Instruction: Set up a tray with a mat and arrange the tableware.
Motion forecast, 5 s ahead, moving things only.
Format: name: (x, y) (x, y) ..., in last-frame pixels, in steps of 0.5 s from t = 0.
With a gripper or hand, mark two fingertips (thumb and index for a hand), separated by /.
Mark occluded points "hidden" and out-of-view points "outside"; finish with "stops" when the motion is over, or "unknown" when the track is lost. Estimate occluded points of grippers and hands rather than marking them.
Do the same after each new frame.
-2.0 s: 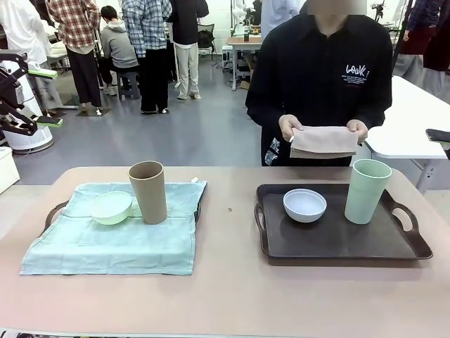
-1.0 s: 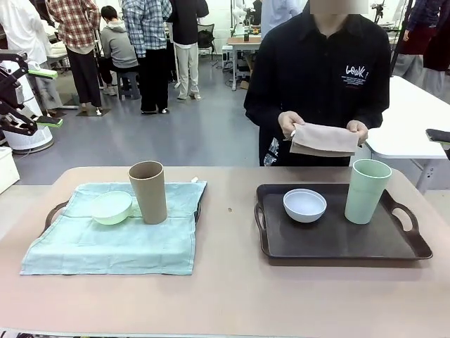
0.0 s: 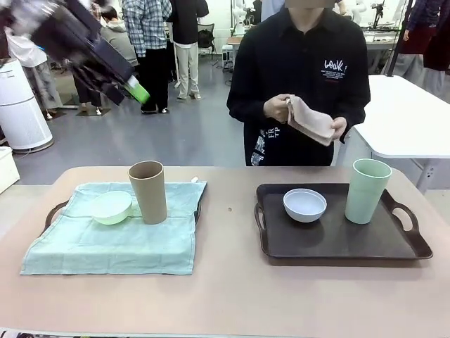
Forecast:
beige cloth mat: (310, 121) (311, 117) (313, 124) (312, 122) (313, 125) (314, 122) (317, 117) (322, 112) (319, 108) (308, 106) (306, 108)
hand on the left: (292, 96)/(290, 104) (293, 111)/(287, 118) (306, 87)/(304, 93) (311, 84)/(310, 93) (310, 87)/(311, 94) (290, 92)/(288, 99) (278, 83)/(277, 90) (276, 62)/(278, 71) (284, 50)/(286, 59) (308, 51)/(306, 56) (315, 57)/(313, 63)
hand on the right: (333, 126)/(333, 134) (335, 91)/(331, 99) (322, 85)/(321, 91) (314, 83)/(317, 89) (315, 84)/(318, 89) (337, 81)/(343, 85) (355, 84)/(361, 88) (366, 90)/(371, 95) (362, 87)/(364, 93) (334, 68)/(329, 75) (326, 57)/(319, 63)
robot's left gripper: (143, 98)/(124, 102) (142, 99)/(122, 103) (228, 125)/(203, 119) (248, 122)/(223, 117) (256, 130)/(229, 127) (289, 158)/(255, 162) (287, 153)/(253, 155) (282, 170)/(247, 176) (298, 181)/(265, 188) (303, 182)/(270, 188) (303, 187)/(270, 193)
robot's right gripper: outside outside outside/(444, 92) (439, 93)/(442, 92) (421, 105)/(428, 112) (423, 142)/(437, 159) (415, 140)/(430, 157) (398, 161)/(414, 178) (389, 169)/(406, 186) (389, 170)/(406, 187) (380, 170)/(398, 187)

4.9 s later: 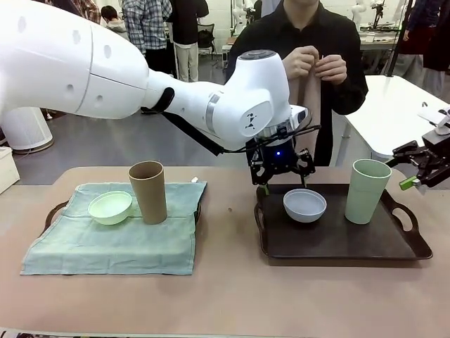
light blue bowl: (304, 206) (304, 206) (304, 206) (304, 206) (304, 206) (304, 206) (307, 206) (312, 203) (312, 203) (322, 185) (349, 148)
tall green cup: (366, 191) (366, 191) (366, 191) (365, 191) (363, 191) (360, 190) (358, 190) (359, 190) (360, 190) (385, 165) (441, 107)
beige cloth mat: (304, 108) (315, 107) (318, 105) (309, 103) (309, 110) (307, 114) (308, 113) (308, 117) (305, 104) (304, 106) (309, 125)
hand on the left: (316, 54)/(314, 59) (310, 73)/(310, 79) (307, 77)/(307, 83) (309, 56)/(308, 62) (312, 54)/(309, 60) (313, 61)/(310, 65) (296, 67)/(294, 72) (262, 67)/(264, 71) (246, 48)/(249, 53) (243, 44)/(247, 51) (245, 90)/(245, 96)
hand on the right: (323, 58)/(316, 65) (337, 51)/(331, 57) (341, 52)/(337, 54) (330, 63)/(329, 59) (321, 63)/(319, 61) (321, 59)/(316, 63) (336, 65)/(330, 69) (362, 66)/(358, 71) (378, 44)/(374, 49) (380, 45)/(375, 51) (385, 77)/(380, 82)
robot's left gripper: (303, 185)/(270, 191) (305, 194)/(273, 199) (310, 197)/(278, 202) (309, 201)/(278, 205) (309, 201)/(279, 205) (308, 201)/(278, 205) (304, 203)/(284, 206) (296, 204)/(292, 204) (293, 205)/(292, 205) (301, 188)/(300, 188) (323, 148)/(321, 148)
robot's right gripper: (384, 170)/(401, 186) (376, 177)/(395, 193) (371, 181)/(390, 196) (364, 181)/(384, 197) (356, 185)/(375, 199) (348, 187)/(366, 201) (348, 188)/(364, 200) (352, 194)/(355, 197) (350, 187)/(366, 200) (372, 164)/(390, 178) (436, 103)/outside

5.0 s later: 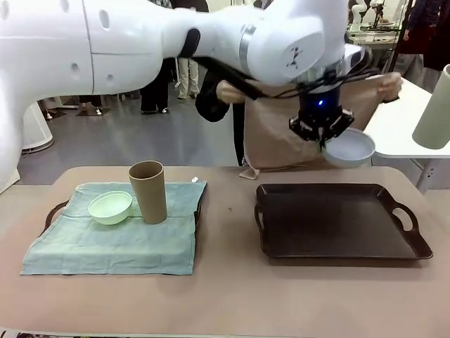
light blue bowl: (349, 148) (352, 142) (350, 144) (350, 144) (350, 144) (350, 145) (349, 145) (347, 148) (330, 172) (326, 180) (317, 205)
tall green cup: (441, 107) (441, 106) (441, 106) (442, 106) (442, 106) (442, 106) (442, 106) (439, 108) (418, 132) (407, 148) (380, 177)
beige cloth mat: (309, 125) (330, 173) (336, 207) (343, 232) (344, 237) (343, 234) stops
hand on the left: (245, 90)/(245, 96) (266, 158)/(264, 164) (266, 208)/(270, 218) (258, 209)/(258, 220) (260, 187)/(252, 193) (266, 171)/(260, 175) (272, 157)/(270, 161) (304, 146)/(302, 156) (300, 149)/(299, 156) (294, 151)/(294, 158) outside
hand on the right: (385, 77)/(380, 82) (409, 159)/(415, 167) (440, 205)/(444, 216) (427, 211)/(439, 224) (387, 190)/(397, 196) (357, 173)/(361, 178) (330, 159)/(327, 165) (304, 146)/(300, 158) (308, 149)/(304, 158) (307, 152)/(304, 160) (312, 159)/(310, 165)
robot's left gripper: (323, 148)/(321, 148) (325, 143)/(323, 143) (324, 145)/(323, 145) (324, 145)/(323, 145) (324, 145)/(323, 145) (324, 145)/(323, 145) (324, 145)/(323, 145) (321, 150)/(319, 150) (302, 178)/(301, 178) (304, 176)/(303, 176) (298, 203)/(296, 203)
robot's right gripper: (436, 103)/outside (436, 102)/outside (438, 102)/outside (438, 102)/outside (438, 102)/outside (438, 102)/outside (438, 102)/outside (431, 107)/outside (393, 137)/(421, 154) (390, 147)/(420, 163) (360, 180)/(388, 194)

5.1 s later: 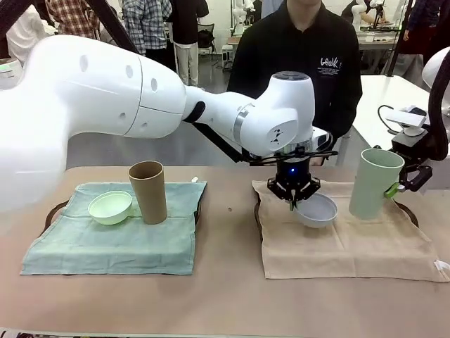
light blue bowl: (315, 210) (309, 206) (306, 202) (305, 204) stops
robot's left gripper: (296, 208)/(294, 207) (287, 201)/(286, 201) (286, 201)/(285, 201) (290, 207)/(280, 207) (299, 204)/(274, 205) (294, 199)/(266, 200) (284, 181)/(248, 179) (256, 155)/(215, 151) (260, 160)/(220, 157) (261, 159)/(221, 156) (244, 132)/(203, 134)
robot's right gripper: (359, 181)/(385, 196) (360, 182)/(381, 197) (360, 182)/(381, 198) (355, 188)/(377, 204) (362, 185)/(386, 201) (384, 182)/(405, 197) (411, 158)/(417, 168) (447, 138)/outside (447, 140)/outside (445, 140)/outside (425, 124)/(415, 132)

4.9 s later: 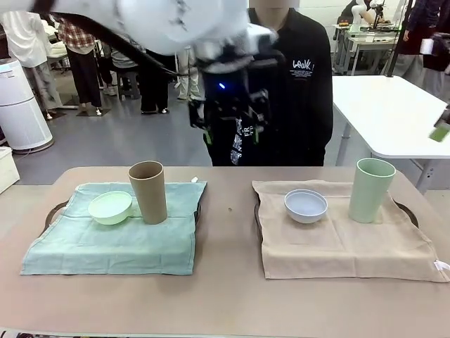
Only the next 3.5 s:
robot's left gripper: (254, 141)/(213, 141) (197, 129)/(155, 131) (201, 104)/(164, 118) (136, 86)/(122, 122) (120, 60)/(115, 102) (28, 73)/(38, 119) (38, 80)/(44, 123) (36, 78)/(42, 122)
robot's right gripper: (438, 129)/(434, 140) (382, 129)/(361, 130) (377, 136)/(370, 124) (393, 128)/(413, 97) (395, 134)/(409, 100) outside outside outside

